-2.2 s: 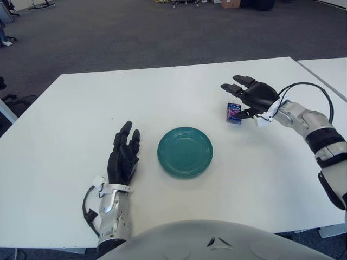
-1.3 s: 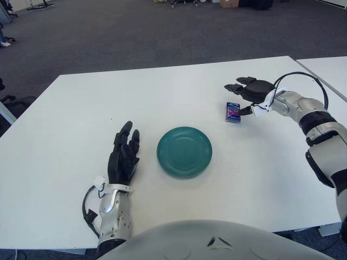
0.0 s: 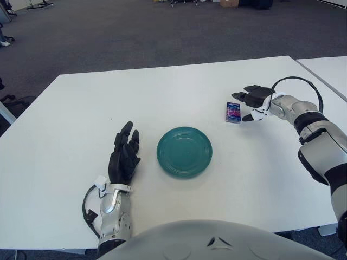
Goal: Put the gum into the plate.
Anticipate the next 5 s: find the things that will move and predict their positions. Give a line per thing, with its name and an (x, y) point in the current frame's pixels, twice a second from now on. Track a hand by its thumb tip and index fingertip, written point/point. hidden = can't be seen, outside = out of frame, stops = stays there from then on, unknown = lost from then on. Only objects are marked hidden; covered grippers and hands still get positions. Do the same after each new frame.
right robot hand: (242, 120)/(232, 95) (243, 120)/(231, 94) (244, 121)/(232, 95) (243, 121)/(232, 96) (239, 121)/(231, 98) (235, 121)/(231, 98) (233, 122)/(230, 100) (232, 124)/(229, 101) (232, 124)/(230, 101) (232, 124)/(233, 100) (234, 124)/(235, 101)

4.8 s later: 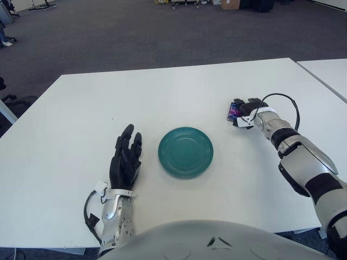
blue and pink gum pack: (236, 113) (237, 113) (238, 113) (238, 113) (239, 111) (242, 107) (245, 104) (246, 96) (240, 89) (234, 89) (216, 98)
right robot hand: (233, 124)/(234, 101) (234, 124)/(237, 101) (235, 124)/(238, 102) (235, 124)/(239, 102) (236, 122)/(240, 100) (241, 119)/(242, 96) (245, 117)/(245, 92) (247, 109)/(245, 84) (242, 103)/(237, 77) (237, 103)/(230, 76) (221, 112)/(210, 84)

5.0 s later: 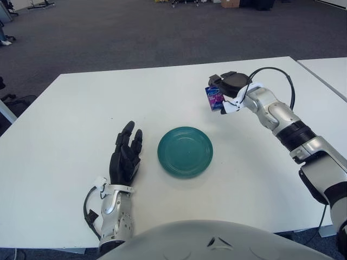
blue and pink gum pack: (216, 98) (203, 106) (194, 116) (188, 133) (186, 145) (185, 148) stops
right robot hand: (221, 112)/(210, 84) (211, 119)/(194, 92) (204, 129)/(184, 102) (198, 139)/(179, 115) (194, 145)/(177, 124) (193, 150)/(177, 129) (192, 145)/(177, 124) (189, 134)/(176, 110) (186, 122)/(176, 97) (196, 108)/(192, 89) (209, 107)/(206, 94)

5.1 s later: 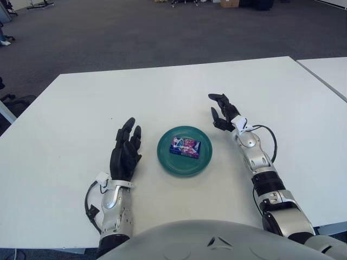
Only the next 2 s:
left robot hand: (127, 142)/(133, 119) (130, 134)/(130, 112) (137, 135)/(134, 112) (135, 138)/(135, 114) (134, 141)/(136, 117)
right robot hand: (211, 107)/(209, 95) (229, 113)/(226, 101) (232, 114)/(232, 101) (231, 115)/(228, 103) (229, 116)/(225, 104)

